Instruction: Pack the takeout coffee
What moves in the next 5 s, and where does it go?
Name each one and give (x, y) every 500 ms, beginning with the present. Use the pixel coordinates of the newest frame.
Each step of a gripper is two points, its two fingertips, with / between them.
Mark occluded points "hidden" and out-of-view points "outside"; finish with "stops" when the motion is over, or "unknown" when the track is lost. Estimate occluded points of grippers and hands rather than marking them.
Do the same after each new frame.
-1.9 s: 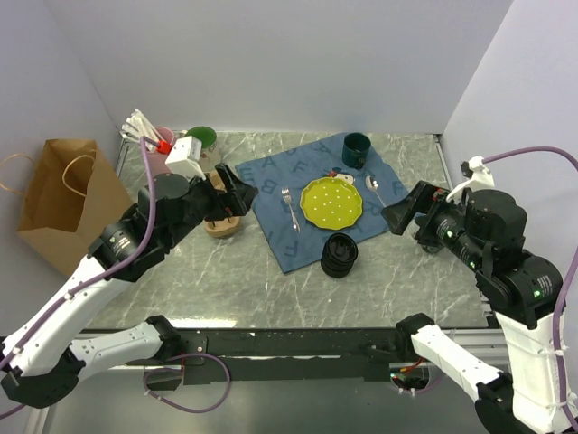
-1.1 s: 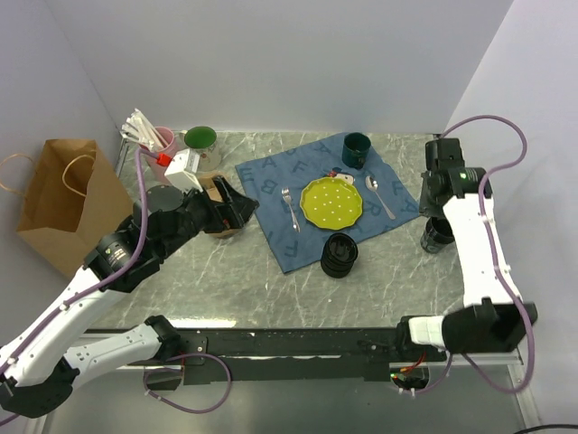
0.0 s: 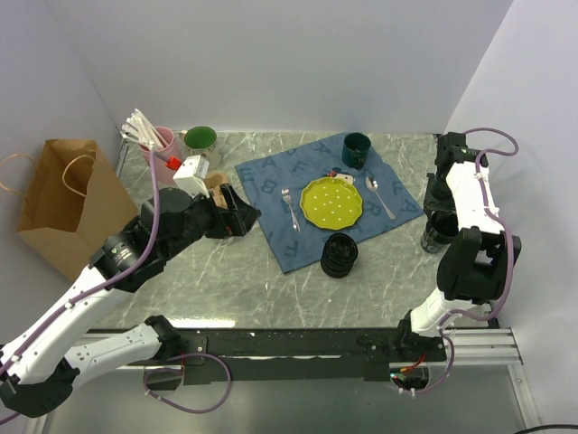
dark takeout coffee cup: (442, 230) (442, 230) (442, 230) (442, 230) (442, 230) (444, 226) (447, 222) (450, 218) (455, 182) (371, 157) (285, 229)
robot's left gripper: (228, 211)/(258, 211) (227, 211)/(257, 211) (226, 210)/(256, 210) (225, 210)/(255, 209) (225, 210)/(256, 209) (226, 210)/(256, 209) (226, 210)/(256, 209) (226, 210)/(256, 209) (226, 210)/(256, 210) (209, 212)/(241, 204) (181, 235)/(210, 218)
robot's right gripper: (431, 219)/(436, 220) (432, 220)/(436, 220) (431, 219)/(434, 220) (431, 221)/(433, 221) (432, 221)/(432, 221) (434, 220)/(434, 220) (439, 217)/(439, 217) (451, 209)/(451, 209) (459, 174)/(459, 174) (354, 166)/(354, 166) (270, 251)/(270, 251)

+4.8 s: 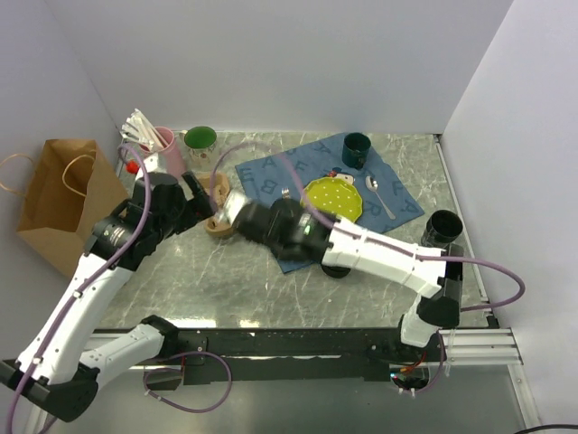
dark takeout coffee cup: (285, 216) (283, 257) (281, 281) stops
black cup lid: hidden hidden (340, 249) (340, 249) (340, 249) (340, 249) (340, 249) (341, 249) (344, 247) (335, 239) (297, 225)
robot's left gripper: (183, 220)/(213, 204) (187, 246)/(215, 229) (198, 247)/(225, 231) (200, 246)/(227, 232) (202, 246)/(229, 232) (214, 246)/(239, 234) (215, 246)/(240, 235) (215, 245)/(240, 235) (215, 245)/(240, 234) (222, 231)/(245, 227) (243, 215)/(254, 210)
robot's right gripper: (282, 226)/(282, 226) (275, 284)/(275, 284) (279, 300)/(279, 300) (279, 311)/(281, 304) (294, 260)/(303, 253) (331, 256)/(342, 251) (329, 254)/(340, 249) (329, 255)/(336, 252) (334, 255)/(336, 254) (322, 239)/(324, 238) (295, 232)/(296, 231)

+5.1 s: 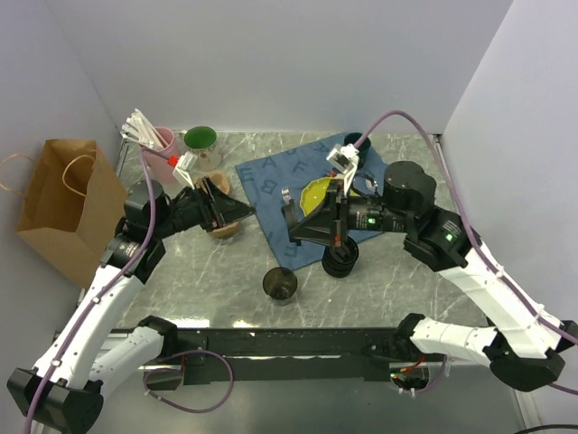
black cup lid: (292, 222) (281, 228) (274, 231) (271, 228) (267, 226) (258, 235) (280, 269) (284, 276) (283, 279) stops
robot's left gripper: (245, 213)/(254, 209) (245, 210)/(253, 219) (256, 212)/(262, 223) (264, 219)/(266, 224) (258, 221)/(258, 221) (237, 236)/(237, 236) (268, 267)/(268, 267) (274, 274)/(274, 274) (268, 277)/(268, 277) stops
robot's right gripper: (291, 232)/(291, 230) (278, 234)/(279, 234) (275, 238)/(275, 237) (273, 240)/(273, 240) (272, 241)/(279, 236) (307, 229)/(332, 229) (332, 243)/(360, 240) (344, 256)/(371, 250) stops

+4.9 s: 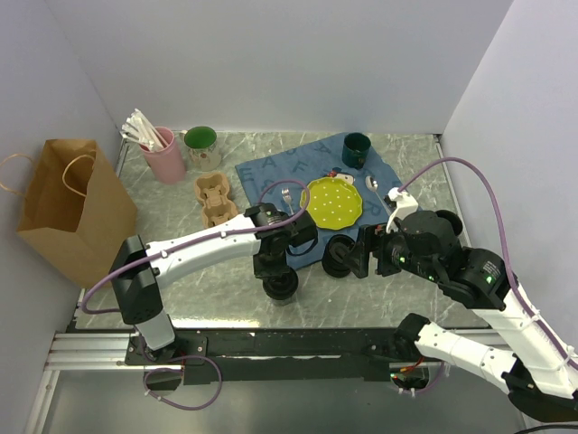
robot's left gripper: (267, 279)/(267, 279) (265, 280)/(268, 280) (264, 274)/(273, 274) (245, 270)/(254, 267) (249, 278)/(258, 273) (253, 277)/(262, 272) (252, 284)/(260, 280) (251, 285)/(260, 280) (252, 288)/(261, 284) (252, 290)/(260, 286) (256, 289)/(261, 287)
robot's right gripper: (343, 258)/(371, 252) (343, 258)/(371, 252) (339, 259)/(366, 254) (302, 265)/(326, 260) (288, 268)/(308, 263) (283, 276)/(299, 271) (281, 276)/(295, 272) (279, 281)/(293, 278) (278, 286)/(290, 283) stops

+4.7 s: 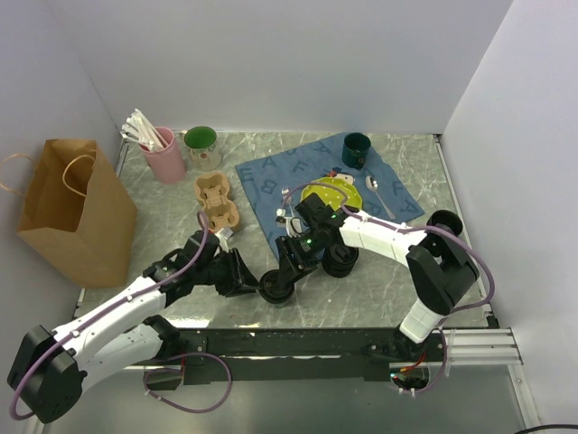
robot's left gripper: (254, 290)/(260, 287) (258, 289)/(261, 288) (257, 292)/(261, 289) (247, 289)/(256, 284) (255, 282)/(265, 276) (260, 285)/(269, 281) (254, 287)/(266, 283) (255, 291)/(268, 287) (262, 294)/(273, 289) (266, 294)/(275, 290) (267, 293)/(277, 289)
robot's right gripper: (279, 286)/(289, 284) (279, 286)/(288, 284) (279, 286)/(287, 285) (278, 285)/(286, 283) (278, 285)/(285, 282) (280, 286)/(287, 283) (280, 286)/(287, 283) (280, 286)/(287, 283) (280, 286)/(287, 282) (281, 285)/(294, 280) (286, 270)/(304, 266)

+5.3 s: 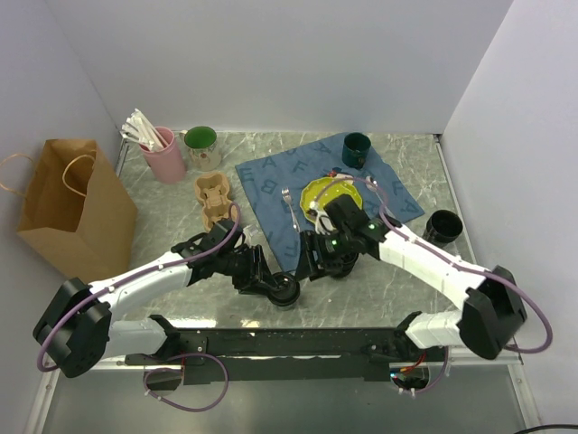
robot's right gripper: (295, 279)/(309, 279) (294, 299)/(306, 301) (290, 302)/(298, 304) (293, 301)/(296, 302) (293, 301)/(296, 302) (303, 276)/(311, 277) (297, 277)/(304, 278) (295, 278)/(299, 278) (294, 275)/(300, 275) (303, 282)/(309, 283) (299, 286)/(306, 287)

